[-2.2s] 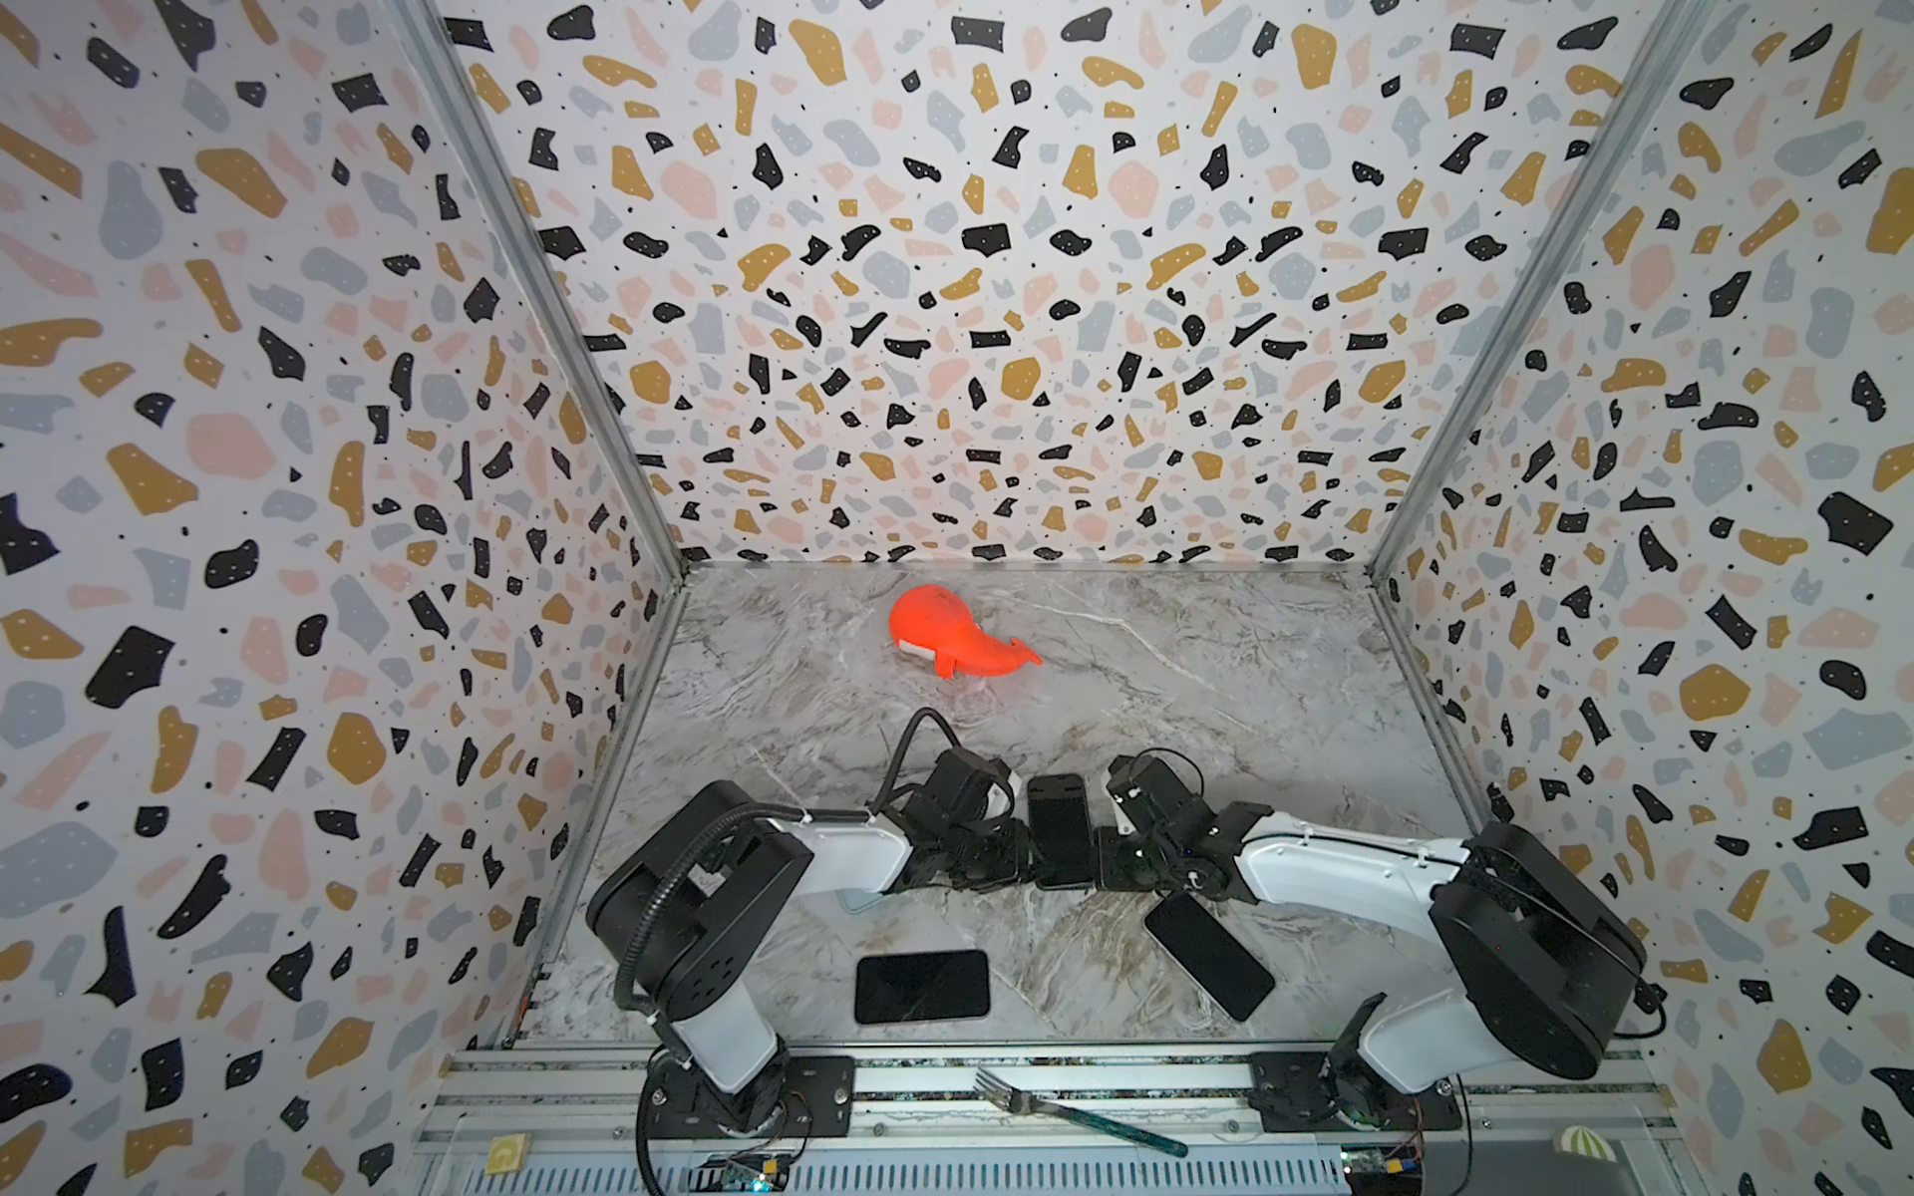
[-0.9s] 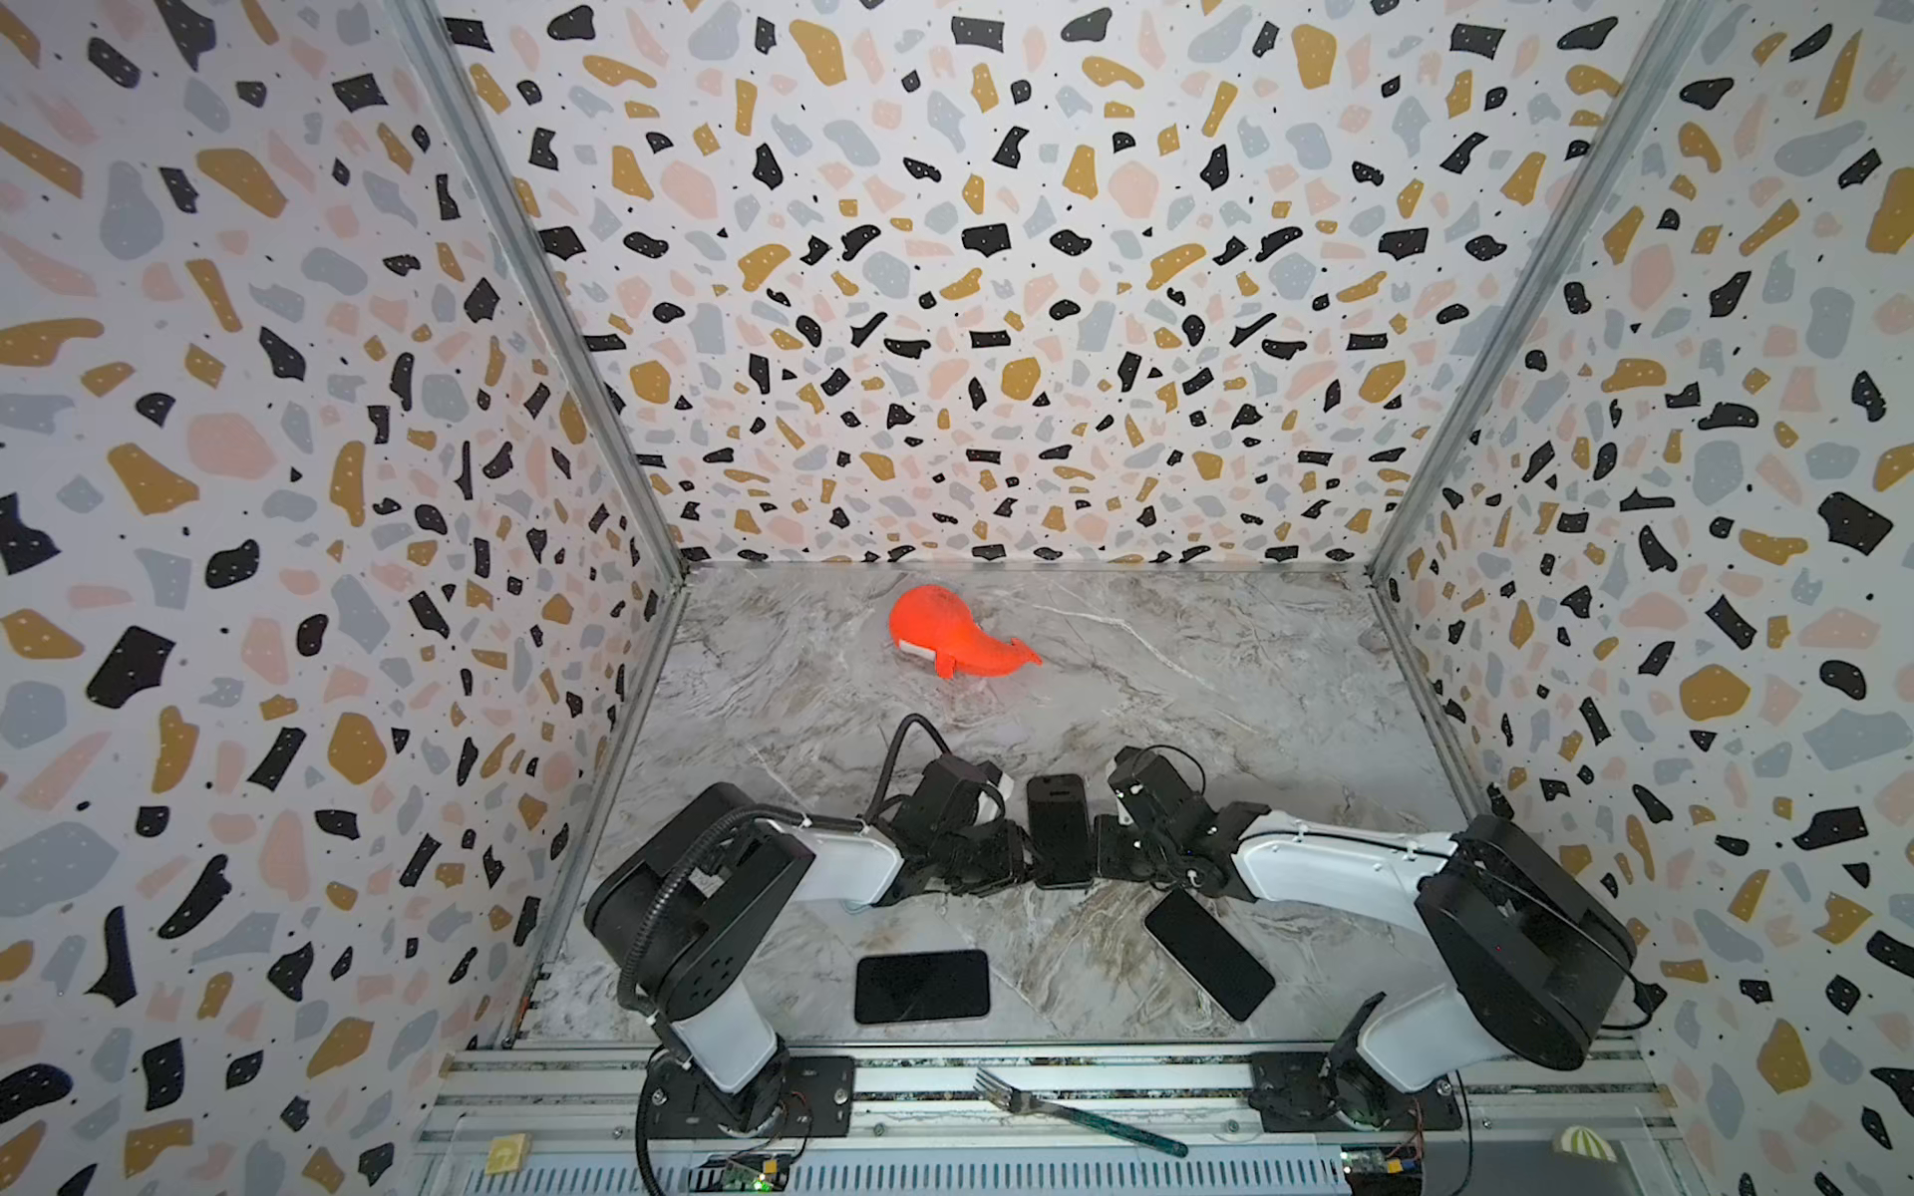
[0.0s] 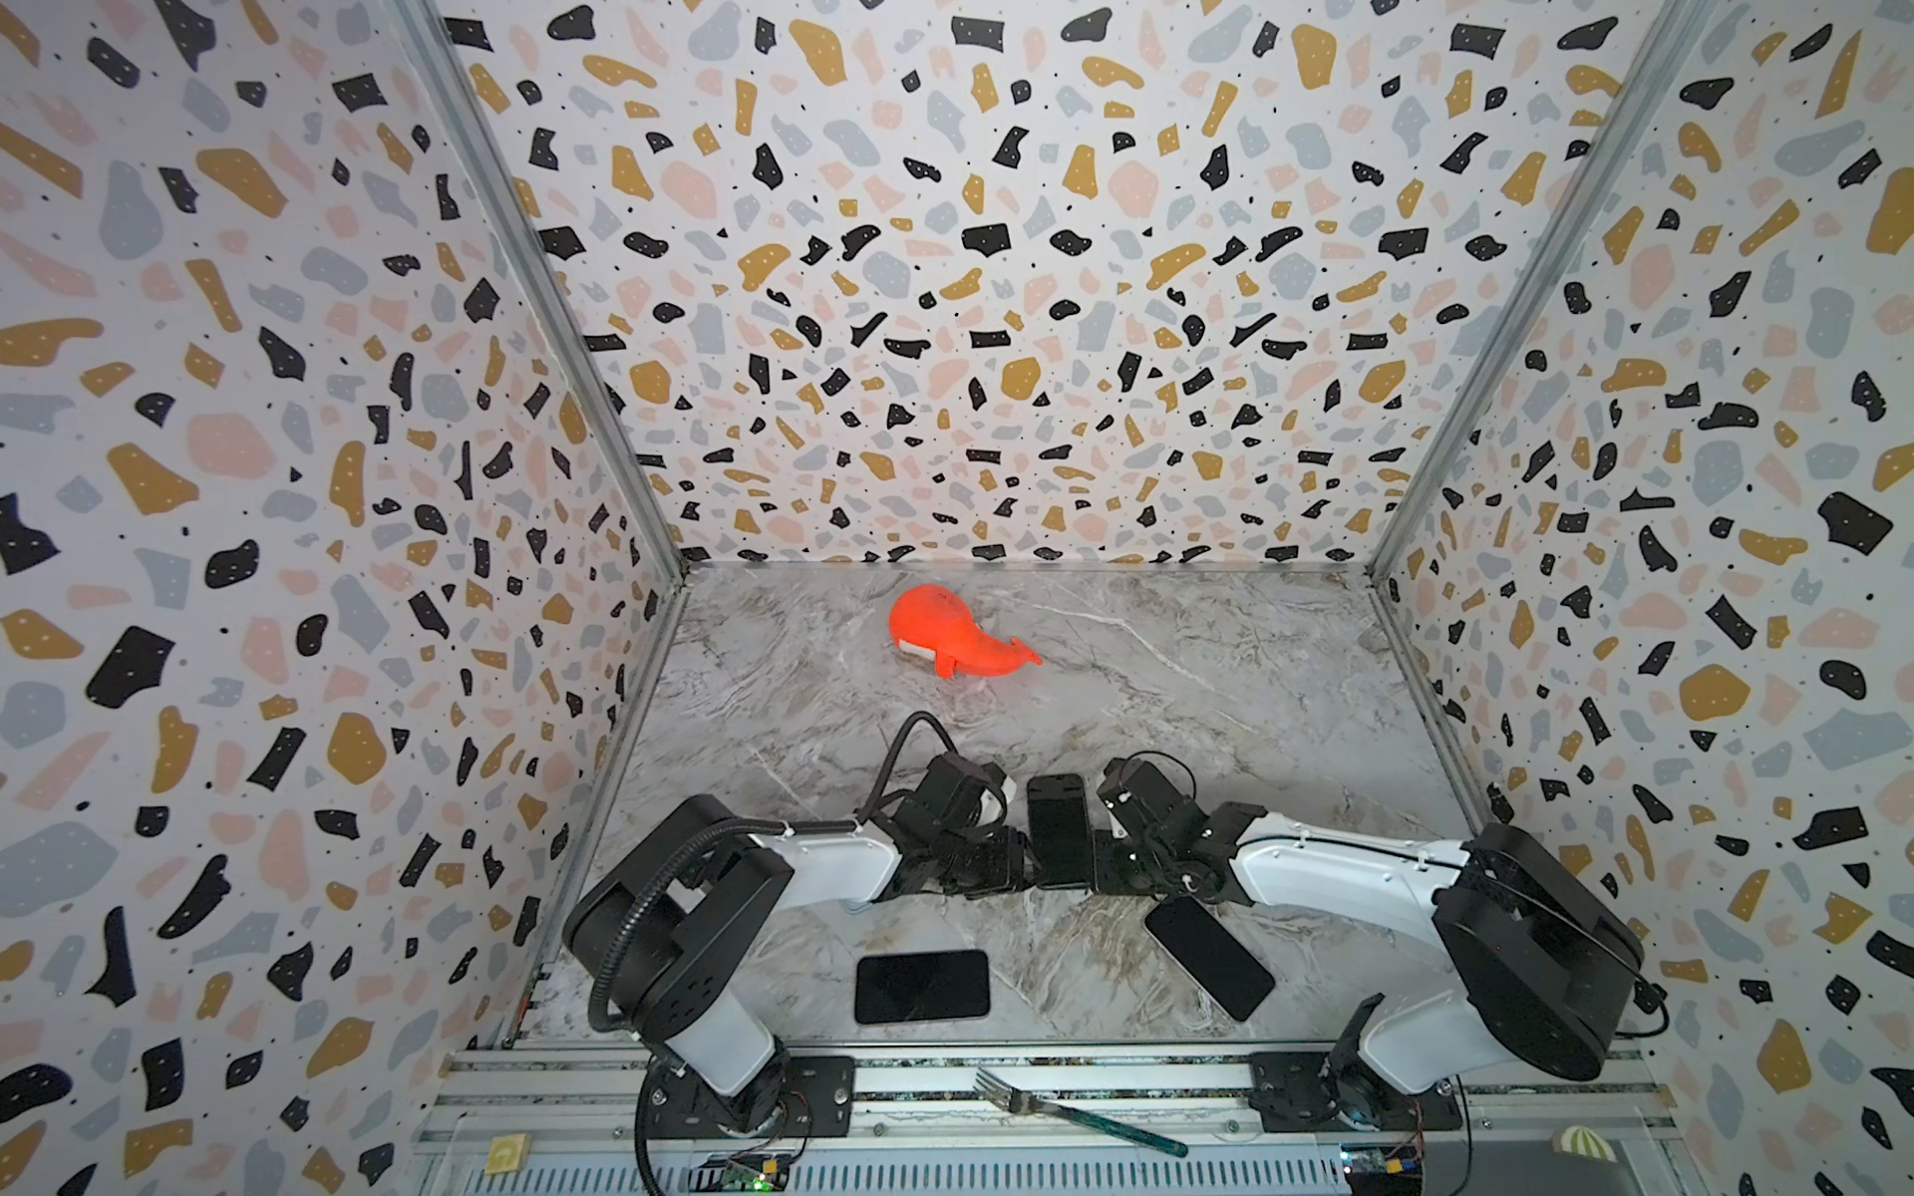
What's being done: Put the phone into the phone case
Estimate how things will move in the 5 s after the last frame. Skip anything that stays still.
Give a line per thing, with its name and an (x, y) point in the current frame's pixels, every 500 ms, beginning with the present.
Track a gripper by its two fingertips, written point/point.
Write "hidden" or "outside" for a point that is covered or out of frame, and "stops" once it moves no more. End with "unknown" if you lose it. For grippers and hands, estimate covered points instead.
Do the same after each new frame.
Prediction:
right gripper: (1088, 888)/(1086, 858) (1086, 888)/(1086, 858) (1086, 888)/(1086, 858) (1089, 888)/(1086, 858) (1094, 888)/(1091, 858) (1090, 892)/(1087, 862) (1088, 893)/(1087, 863) (1088, 888)/(1087, 860) (1088, 873)/(1085, 846) (1086, 849)/(1083, 819) (1084, 832)/(1079, 804)

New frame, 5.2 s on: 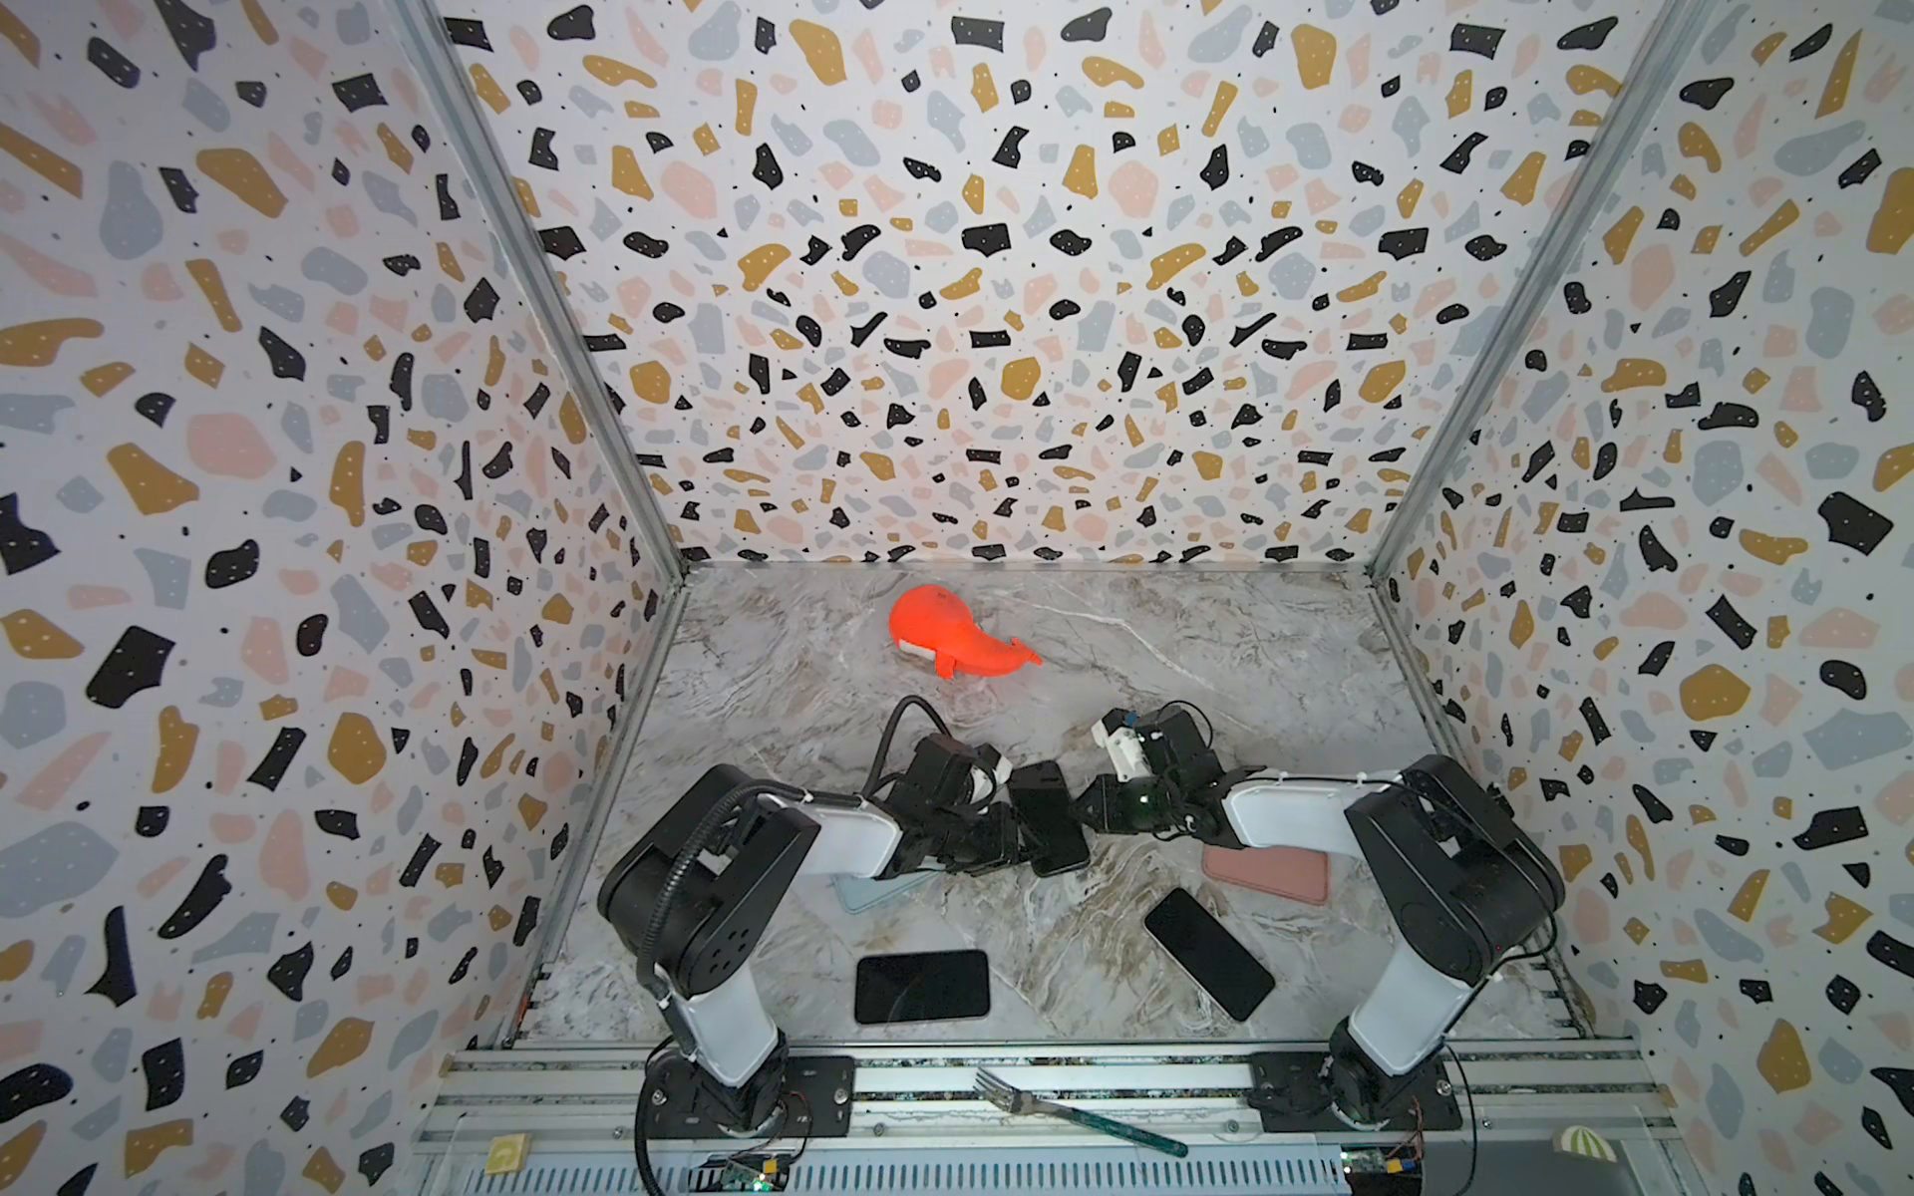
right gripper: (1083, 828)/(1077, 801) (1088, 846)/(1083, 816) stops

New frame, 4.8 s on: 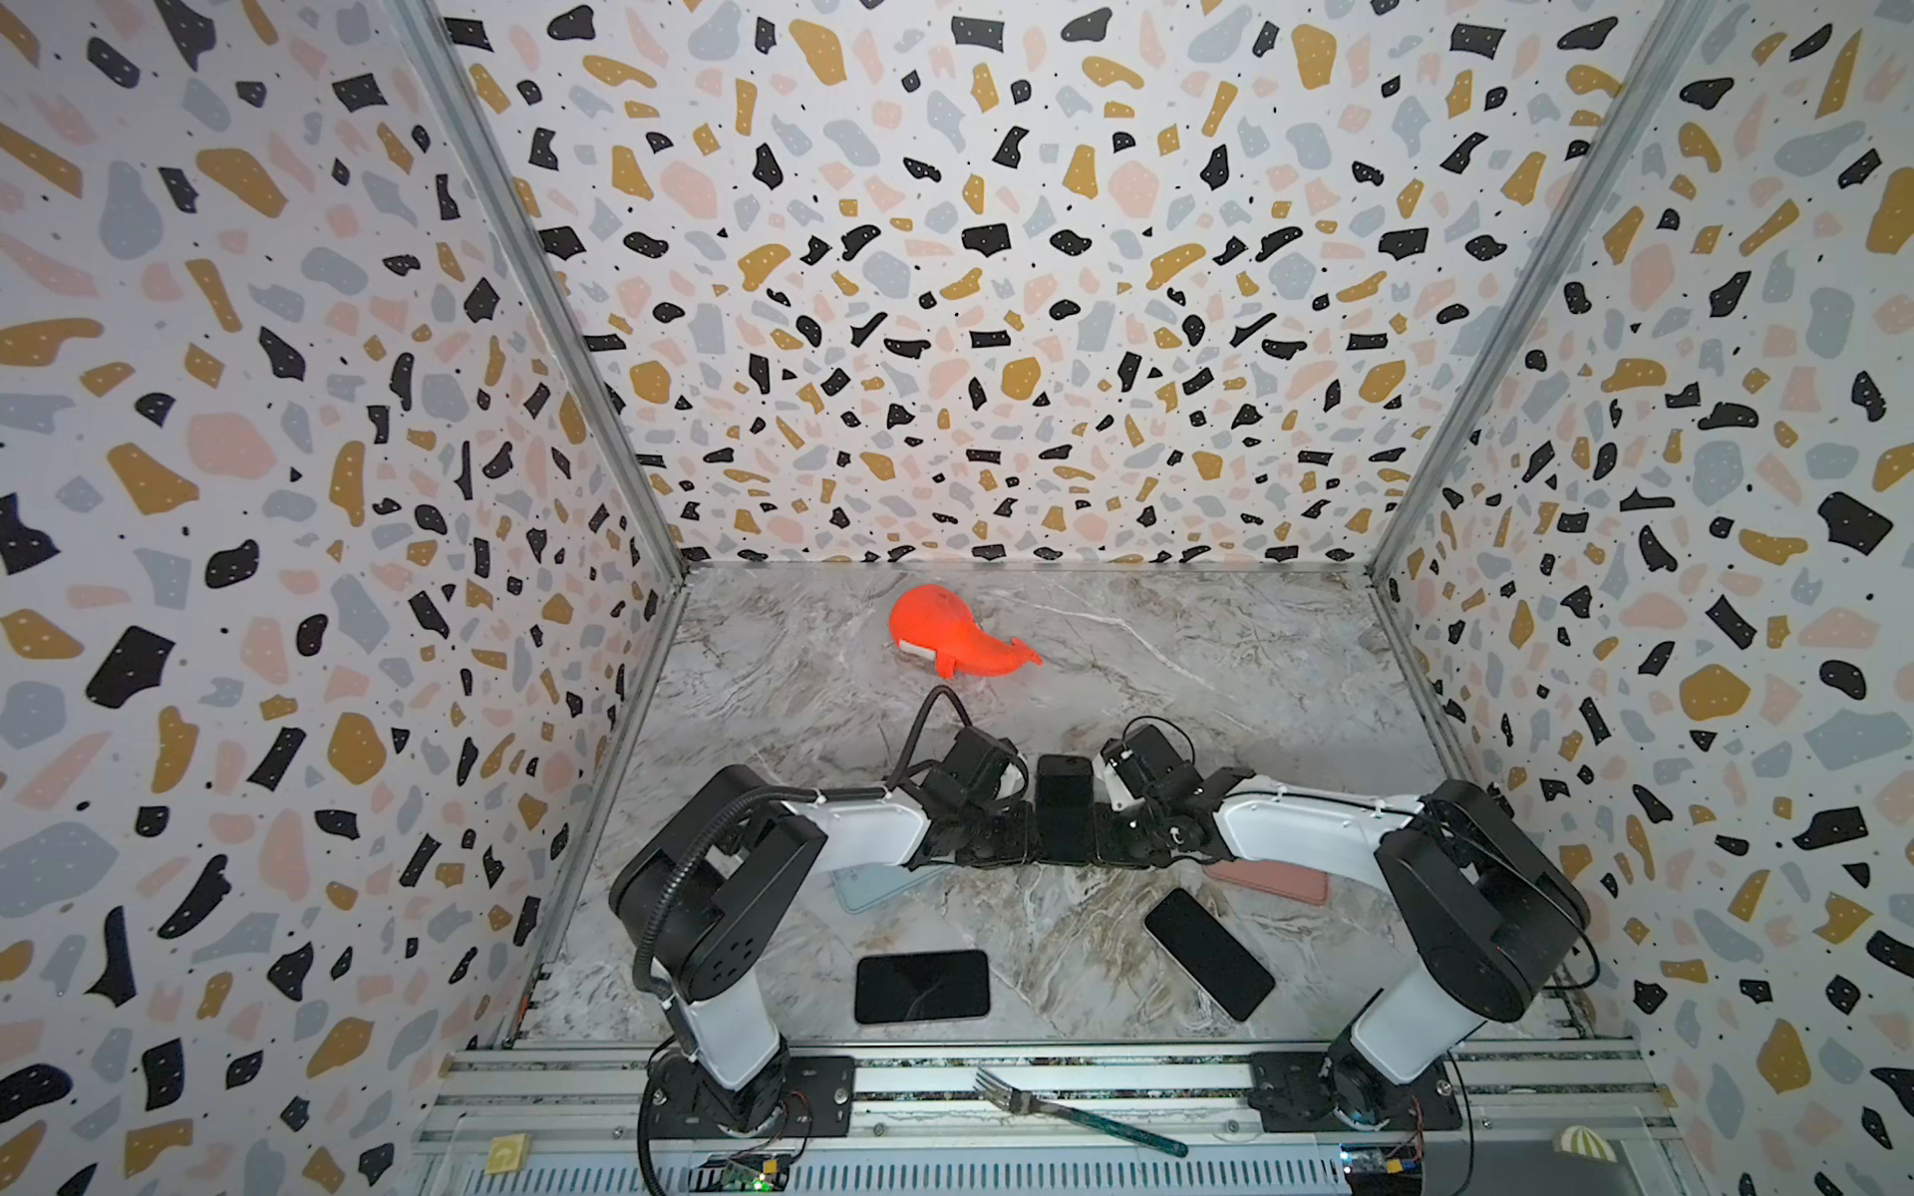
left gripper: (1035, 855)/(1035, 825) (1035, 855)/(1035, 825) (1035, 858)/(1035, 829) (1042, 857)/(1043, 826) (1070, 846)/(1076, 810) (1058, 873)/(1063, 838) (1017, 894)/(1020, 862) (1002, 879)/(1007, 853) (996, 873)/(1002, 849) (993, 870)/(999, 846) (969, 855)/(975, 828)
right gripper: (1092, 858)/(1088, 828) (1097, 855)/(1095, 828) (1094, 858)/(1091, 830) (1099, 851)/(1095, 821) (1129, 822)/(1120, 792) (1126, 883)/(1110, 850) (1080, 930)/(1051, 897) (1067, 900)/(1044, 869) (1068, 864)/(1047, 834) (1065, 840)/(1044, 810) (1053, 888)/(1014, 849)

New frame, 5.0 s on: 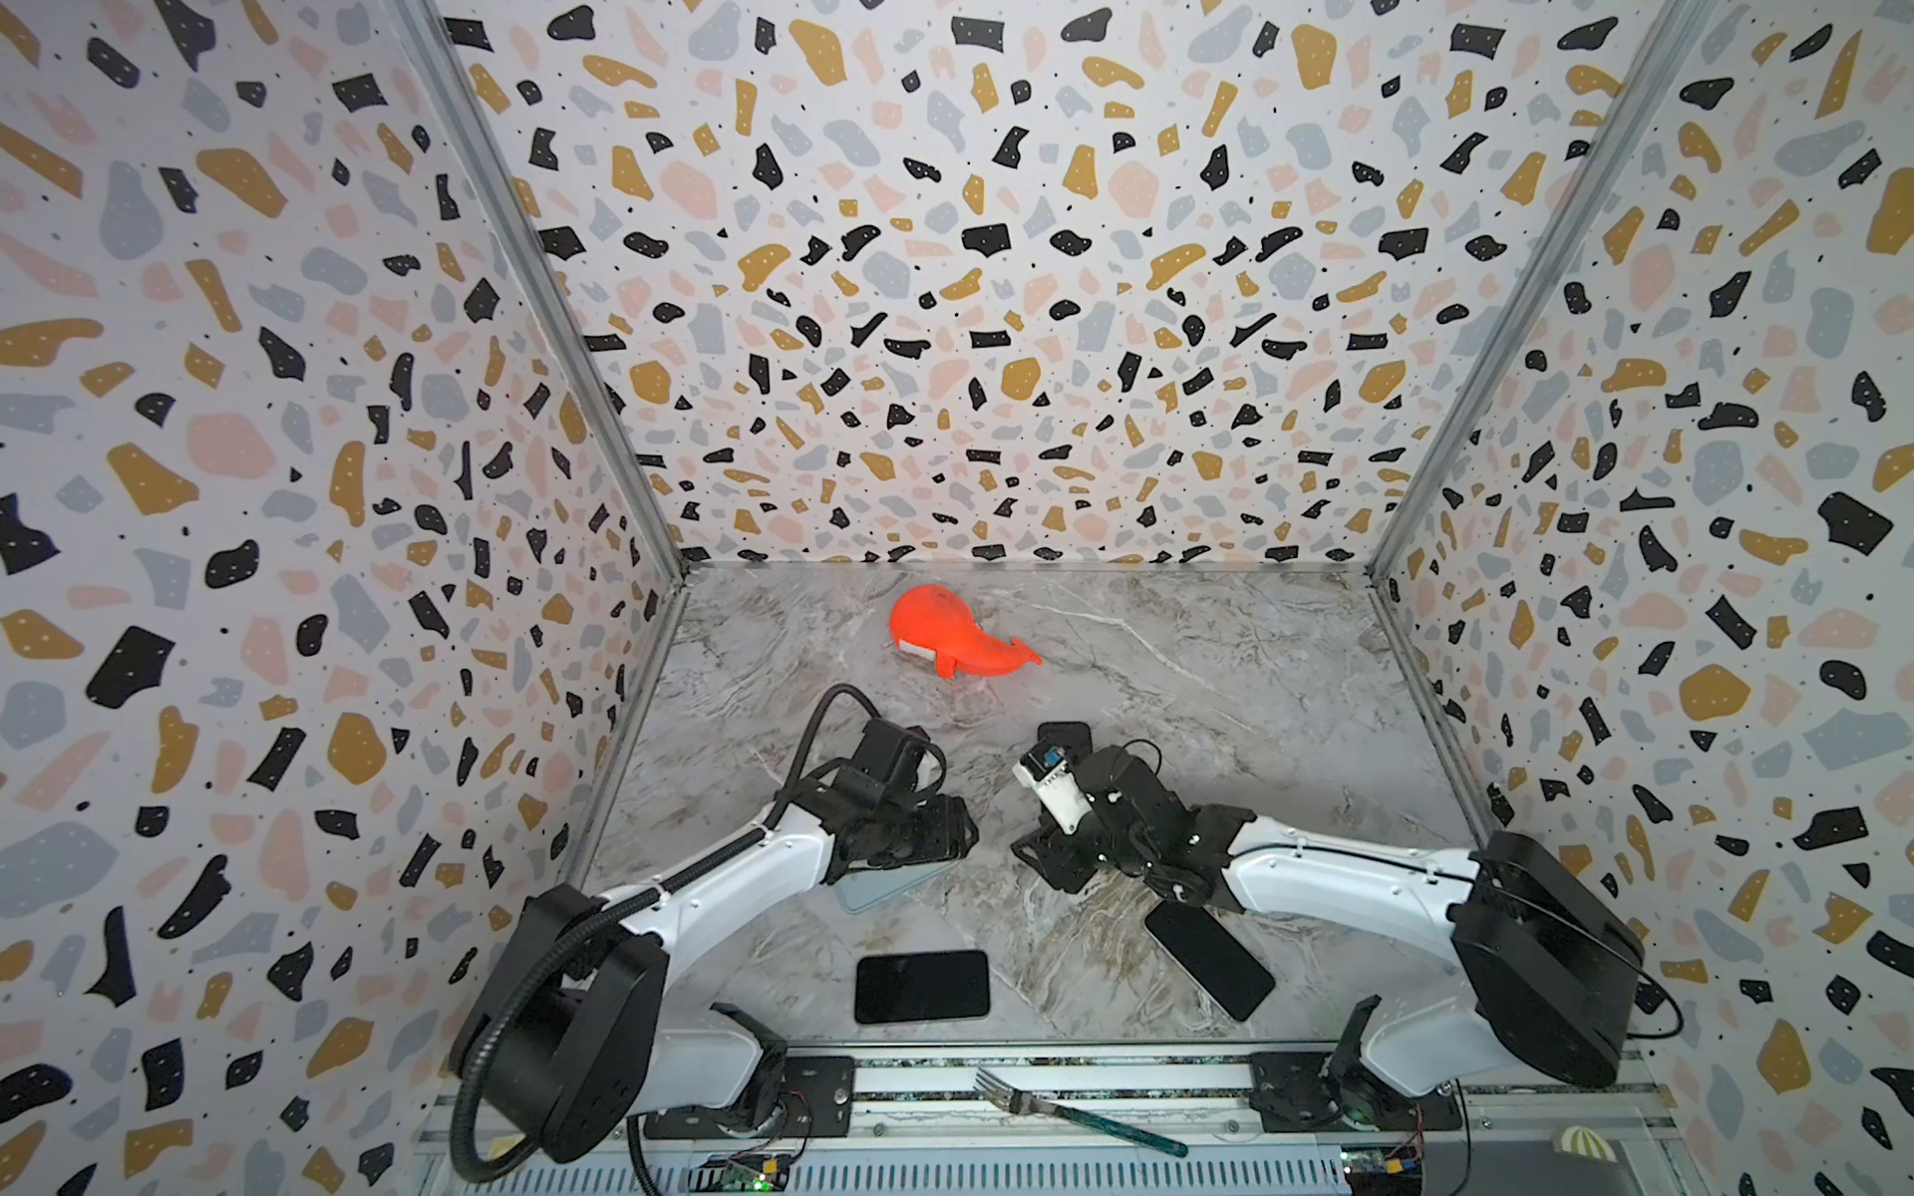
black phone: (921, 987) (921, 987) (921, 987) (921, 987) (924, 999) (930, 1002) (965, 969) (991, 941) (1008, 923) (1008, 906) (1005, 894)
left gripper: (969, 855)/(975, 828) (915, 849)/(924, 822) (891, 834)/(900, 810) (894, 834)/(903, 810) (894, 831)/(903, 807) (897, 831)/(906, 807) (903, 838)/(913, 815) (917, 860)/(932, 836) (947, 891)/(964, 867) (969, 894)/(981, 867) (966, 885)/(975, 858)
right gripper: (1053, 888)/(1014, 849) (1008, 999)/(984, 954) (939, 1032)/(936, 969) (933, 1041)/(930, 969) (930, 1041)/(927, 969) (939, 1041)/(936, 969) (968, 1005)/(979, 941) (991, 976)/(1013, 920) (1011, 956)/(1038, 905) (1017, 945)/(1044, 897) (1014, 939)/(1041, 891)

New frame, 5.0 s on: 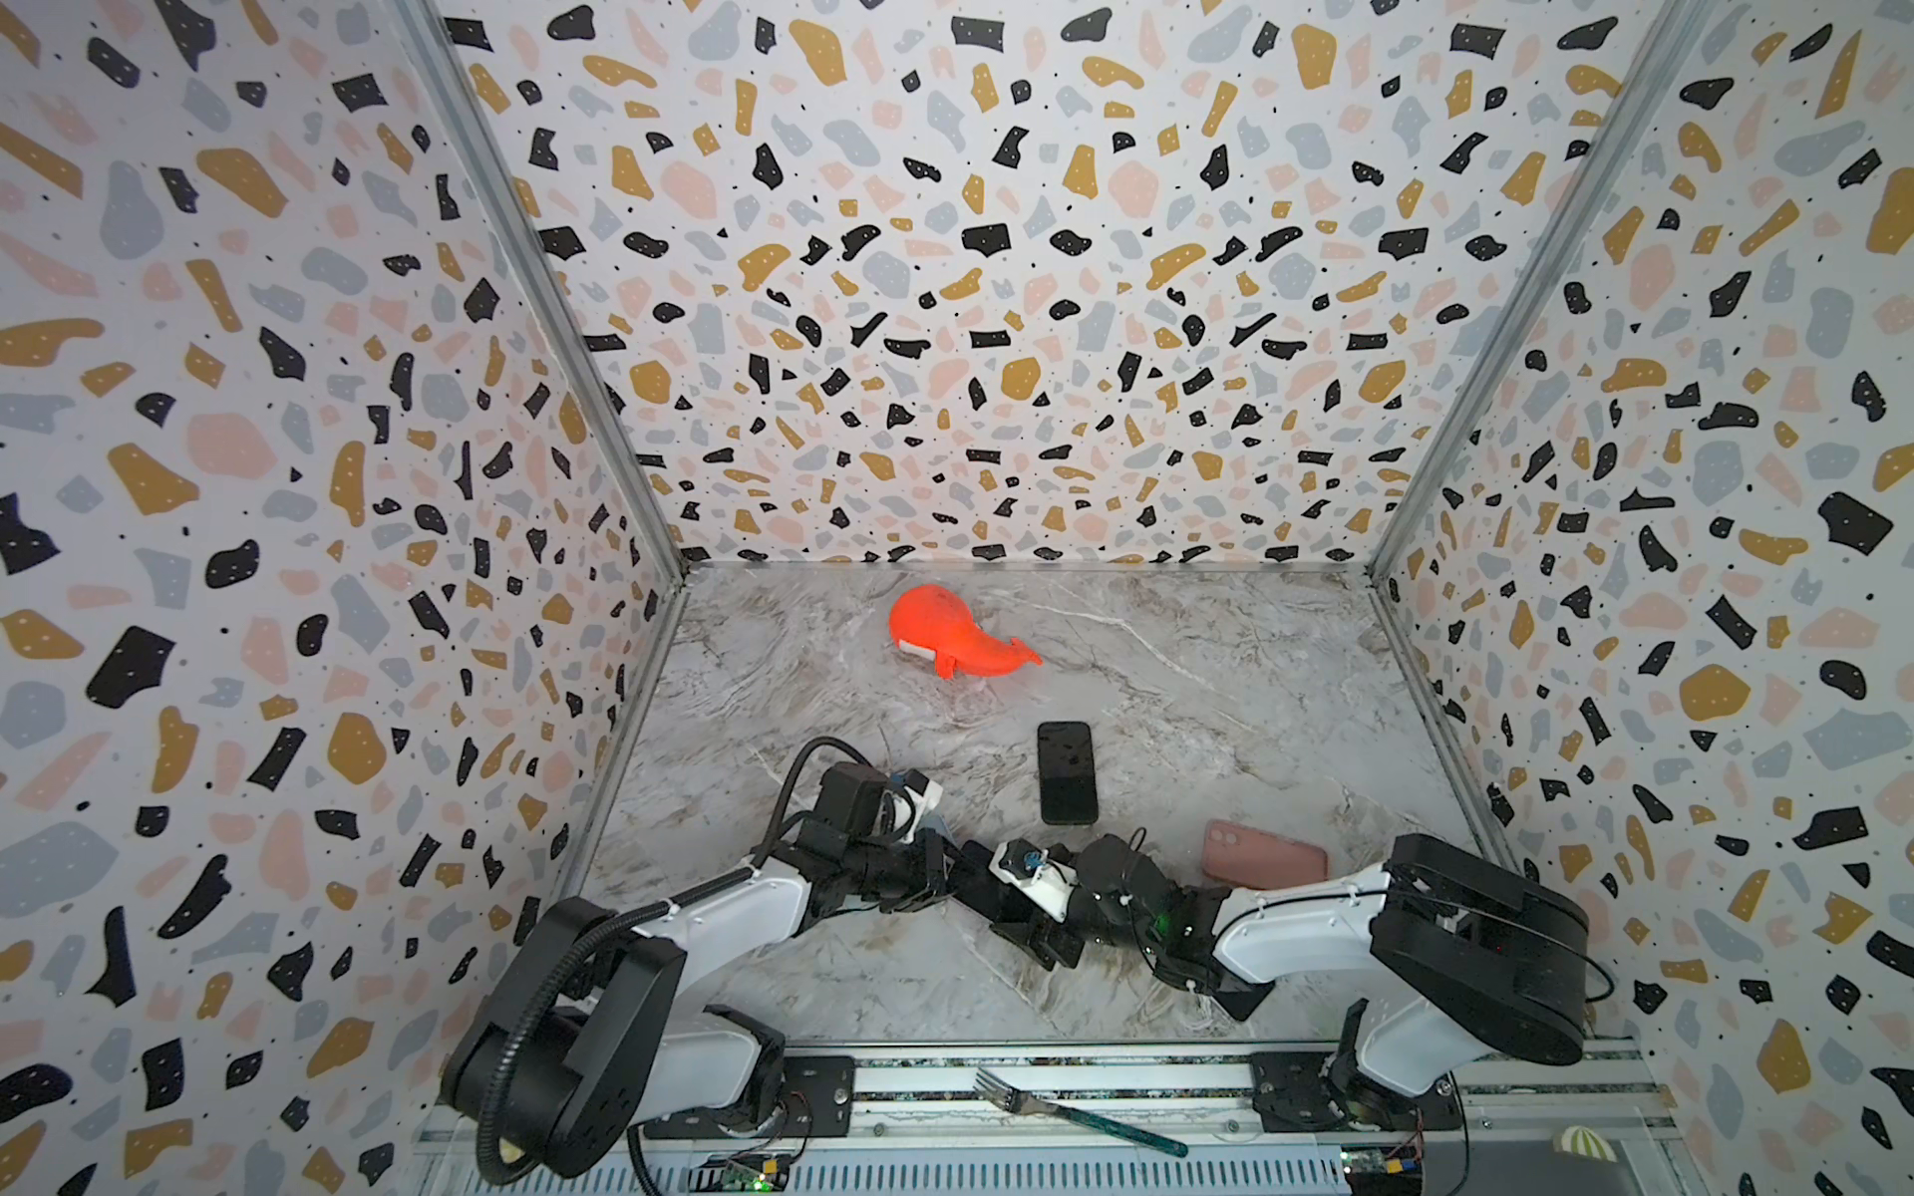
black phone: (1005, 894) (1005, 891) (1010, 886) (1017, 869) (1032, 801) (1041, 755) (1045, 747) (1050, 749) (1052, 754) (1055, 765) (1059, 780)
left gripper: (966, 885)/(975, 858) (966, 882)/(975, 855) (969, 877)/(977, 850) (973, 862)/(980, 835) (981, 808)/(989, 779) (985, 776)/(993, 746) (988, 771)/(994, 742) (994, 772)/(1001, 743) (997, 776)/(1010, 748) (970, 795)/(985, 769) (922, 825)/(937, 800)
right gripper: (1014, 939)/(1041, 891) (1017, 939)/(1044, 891) (1047, 939)/(1060, 893) (1078, 919)/(1080, 878) (1115, 822)/(1109, 795) (1126, 801)/(1114, 773) (1107, 784)/(1108, 753) (1110, 775)/(1104, 754) (1114, 777)/(1106, 758) (1117, 785)/(1108, 767) (1120, 797)/(1111, 779)

